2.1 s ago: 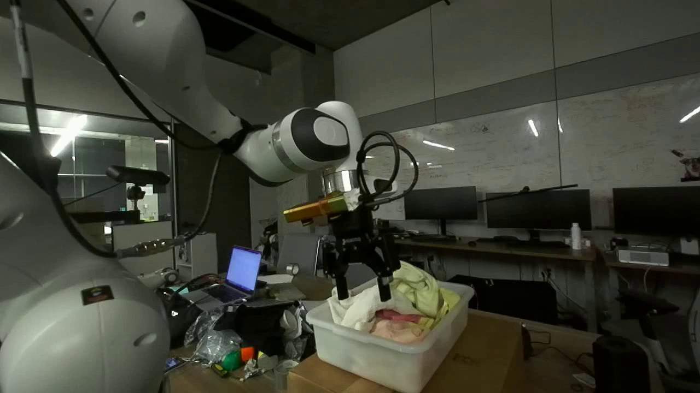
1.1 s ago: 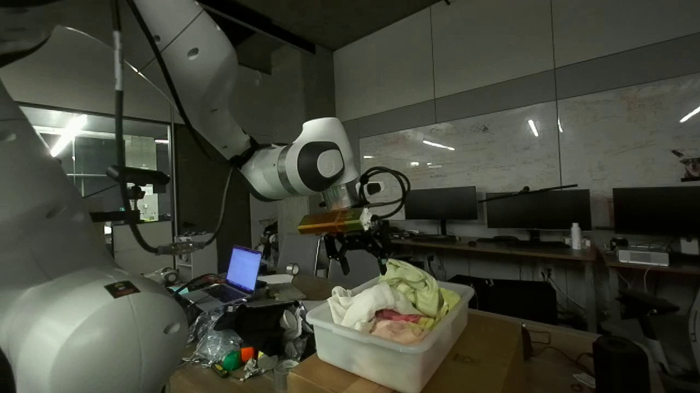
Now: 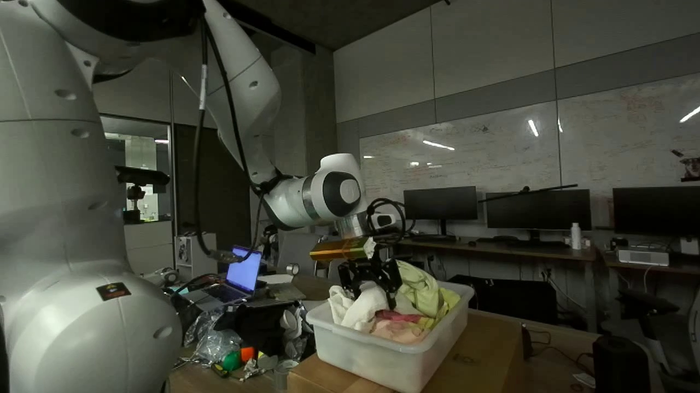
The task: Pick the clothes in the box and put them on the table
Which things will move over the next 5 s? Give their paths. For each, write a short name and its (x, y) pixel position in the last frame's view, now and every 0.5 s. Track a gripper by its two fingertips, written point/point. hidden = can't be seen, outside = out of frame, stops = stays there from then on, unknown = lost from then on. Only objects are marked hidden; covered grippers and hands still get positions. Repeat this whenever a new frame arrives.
white cloth: (364, 306) (363, 306) (370, 295) (375, 260) (362, 241) (331, 238) (290, 247) (268, 294) (283, 378) stops
gripper: (393, 306)/(362, 305) (386, 309)/(374, 309) (392, 282)/(389, 282) (391, 225)/(388, 225) (372, 176)/(370, 176) (329, 193)/(326, 193) (291, 203)/(288, 203) (268, 219)/(265, 219) (299, 234)/(279, 241) (354, 231)/(327, 244) (396, 249)/(366, 257)

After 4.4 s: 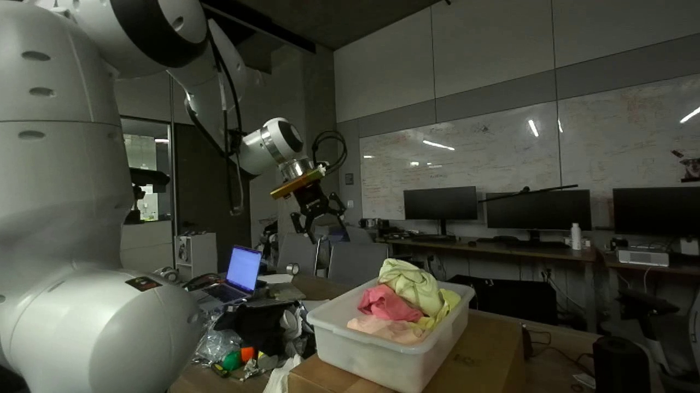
pale green cloth: (412, 286) (412, 286) (412, 286) (412, 287) (414, 289) (415, 292) (414, 287) (406, 259) (397, 231) (362, 234) (322, 242)
dark pink cloth: (388, 305) (388, 305) (388, 305) (388, 305) (389, 305) (391, 306) (391, 302) (390, 284) (388, 267) (348, 269) (302, 274)
gripper: (343, 228)/(316, 242) (390, 245)/(360, 255) (410, 256)/(378, 260) (409, 268)/(377, 272) (411, 288)/(378, 291) (412, 295)/(387, 297) (404, 295)/(398, 295) (404, 270)/(400, 271) (384, 223)/(381, 223) (341, 221)/(338, 221) (297, 229)/(293, 229)

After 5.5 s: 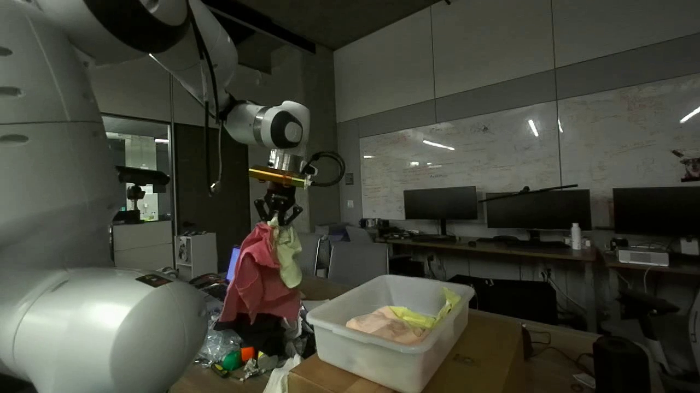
pale green cloth: (285, 250) (282, 313) (279, 377) (279, 385) stops
dark pink cloth: (259, 279) (263, 329) (267, 379) (268, 385) stops
peach printed shirt: (387, 326) (387, 326) (387, 326) (387, 326) (387, 327) (387, 328) (389, 327) (392, 325) (395, 322) (391, 297) (382, 257)
yellow cloth: (430, 312) (430, 312) (430, 312) (430, 312) (430, 312) (431, 313) (432, 312) (431, 308) (430, 305) (422, 283) (410, 249)
gripper: (276, 238)/(272, 237) (302, 239)/(280, 239) (356, 256)/(324, 259) (385, 297)/(354, 294) (391, 321)/(362, 312) (403, 328)/(373, 320) (406, 341)/(375, 333) (398, 342)/(384, 339) (398, 326)/(393, 324) (400, 260)/(396, 259) (385, 213)/(382, 212)

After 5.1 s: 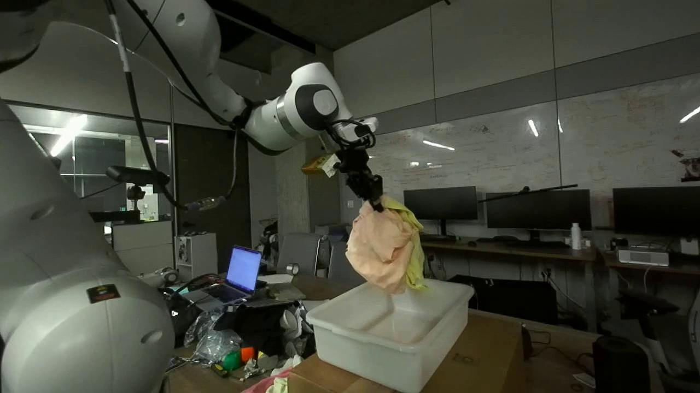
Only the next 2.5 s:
peach printed shirt: (380, 247) (348, 253) (308, 255) (284, 260) (276, 308) (269, 359)
yellow cloth: (407, 240) (370, 246) (327, 242) (301, 246) (295, 290) (290, 336)
gripper: (381, 212)/(377, 211) (346, 220)/(342, 220) (308, 223)/(303, 223) (285, 226)/(280, 227) (301, 225)/(285, 231) (355, 227)/(327, 242)

